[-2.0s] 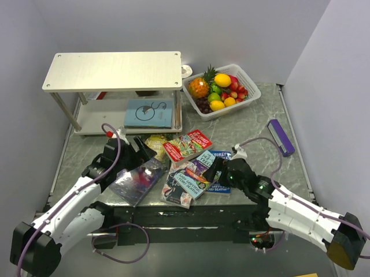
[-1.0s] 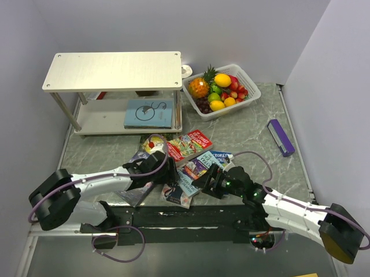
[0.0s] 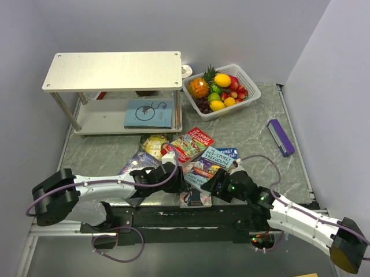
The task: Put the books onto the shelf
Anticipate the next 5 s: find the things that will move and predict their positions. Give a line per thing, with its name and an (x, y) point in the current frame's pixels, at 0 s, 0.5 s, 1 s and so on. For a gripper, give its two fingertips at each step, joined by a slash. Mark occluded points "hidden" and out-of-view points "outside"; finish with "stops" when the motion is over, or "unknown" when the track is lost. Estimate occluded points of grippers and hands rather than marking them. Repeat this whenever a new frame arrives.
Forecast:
light blue 143-Storey Treehouse book: (209, 169) (209, 168) (209, 167) (209, 166) (206, 164) (196, 160) (184, 168) (182, 171) (176, 152) (151, 105) (122, 58)
robot's left gripper: (179, 185)/(187, 186) (177, 181)/(187, 181) (185, 176)/(194, 177) (187, 176)/(192, 177) (192, 185)/(195, 186) (166, 167)/(183, 165) (161, 159)/(175, 160) (168, 161)/(171, 162) (169, 154)/(170, 155) (121, 72)/(123, 70) (107, 64)/(108, 62)
robot's right gripper: (202, 187)/(213, 193) (205, 183)/(214, 188) (201, 180)/(210, 184) (202, 180)/(210, 184) (208, 178)/(208, 178) (204, 176)/(205, 176) (195, 183)/(196, 183) (196, 186)/(196, 186) (196, 169)/(205, 162) (211, 143)/(227, 140) (208, 138)/(223, 136)

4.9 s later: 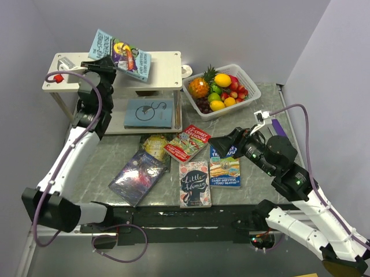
light blue 143-Storey Treehouse book: (120, 55) (125, 71) (117, 73) (119, 73) (120, 73) (120, 73) (120, 73) (120, 73) (118, 72) stops
robot's left gripper: (107, 58)/(108, 55) (106, 80)/(109, 65) (89, 75)/(98, 55) (96, 83)/(109, 66) (97, 81)/(112, 66) (142, 83)/(142, 83) (134, 92)/(134, 92) (132, 95)/(132, 95) (137, 93)/(137, 93) (139, 85)/(139, 85) (158, 120)/(164, 119)
robot's right gripper: (208, 138)/(223, 136) (206, 140)/(221, 138) (205, 140)/(220, 139) (204, 140)/(219, 139) (203, 141)/(218, 139) (205, 140)/(220, 139) (204, 142)/(220, 140) (205, 141)/(220, 140) (205, 141)/(220, 140) (205, 141)/(220, 140) (206, 154)/(223, 154)

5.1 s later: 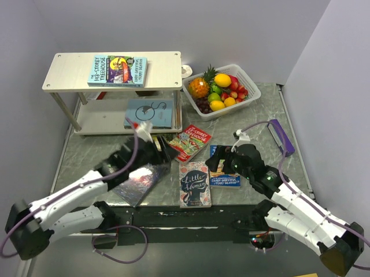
floral Little Women book: (195, 184) (195, 184) (195, 184) (198, 185) (199, 182) (198, 184) (194, 191) (181, 153) (172, 124) (171, 121) (166, 121)
robot's left gripper: (168, 153)/(179, 151) (172, 185)/(187, 182) (178, 187)/(190, 185) (184, 189)/(194, 187) (175, 192)/(188, 190) (176, 182)/(186, 183) (180, 179)/(181, 180) (172, 157)/(173, 158) (151, 117)/(152, 117) (152, 120)/(154, 119) (146, 124)/(147, 124)
robot's right gripper: (207, 162)/(223, 162) (202, 183)/(217, 183) (200, 192)/(214, 194) (199, 198)/(205, 199) (205, 196)/(208, 196) (201, 198)/(203, 197) (201, 204)/(202, 203) (205, 167)/(216, 161) (197, 154)/(203, 151) (186, 143)/(191, 143) (188, 129)/(192, 131)

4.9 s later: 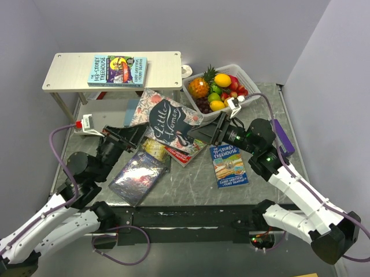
floral Little Women book: (166, 121) (162, 119) (168, 115) (168, 120) (168, 125) (174, 134) (178, 145) (181, 153) (172, 137) (173, 134) (173, 133)
robot's left gripper: (148, 122)/(149, 122) (143, 119)/(144, 119) (149, 114)/(151, 113) (150, 119)/(151, 118) (149, 122)/(149, 122) (139, 128)/(145, 124) (146, 130)/(153, 132) (163, 135)/(164, 136) (150, 124)/(151, 125) (152, 121)/(153, 122) (144, 119)/(152, 118)
robot's right gripper: (188, 131)/(193, 133) (192, 132)/(195, 132) (191, 131)/(191, 133) (191, 120)/(191, 123) (192, 119)/(192, 119) (198, 120)/(198, 120) (200, 131)/(199, 131) (200, 130)/(198, 128) (203, 131)/(207, 128) (199, 129)/(200, 129) (199, 128)/(198, 127)

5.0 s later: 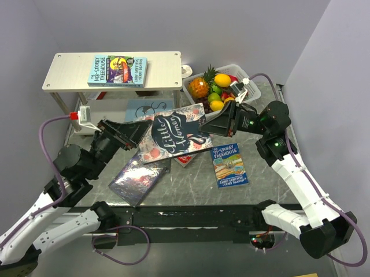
floral Little Women book: (173, 133) (169, 113) (169, 113) (157, 85) (134, 49) (122, 44) (119, 53) (118, 61) (117, 63) stops
robot's left gripper: (143, 120)/(151, 119) (136, 133)/(141, 131) (154, 127)/(156, 127) (146, 108)/(148, 107) (119, 53)/(122, 51) (111, 60)/(110, 57) (106, 65)/(106, 62) (102, 71)/(102, 66) (99, 72)/(100, 58) (88, 73)/(94, 57) (74, 74)/(83, 57)
robot's right gripper: (199, 127)/(198, 127) (194, 111)/(194, 112) (194, 110)/(193, 111) (195, 104)/(196, 108) (202, 108)/(205, 109) (199, 109)/(202, 111) (197, 110)/(201, 112) (196, 109)/(200, 111) (195, 108)/(199, 111) (194, 108)/(199, 111) (187, 105)/(192, 107)

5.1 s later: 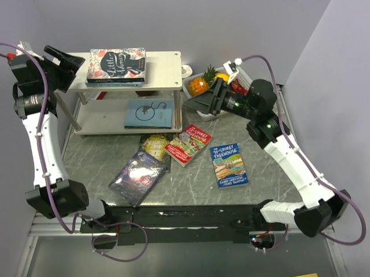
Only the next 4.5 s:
robot's left gripper: (74, 75)/(82, 59) (80, 78)/(83, 69) (78, 78)/(81, 68) (79, 78)/(82, 69) (80, 79)/(83, 70) (79, 79)/(83, 69) (74, 83)/(79, 70) stops
robot's right gripper: (184, 102)/(189, 103) (165, 87)/(167, 88) (153, 75)/(154, 75) (143, 79)/(143, 79) (141, 82)/(141, 82) (138, 84)/(139, 84) (151, 82)/(151, 82) (135, 98)/(135, 98) stops

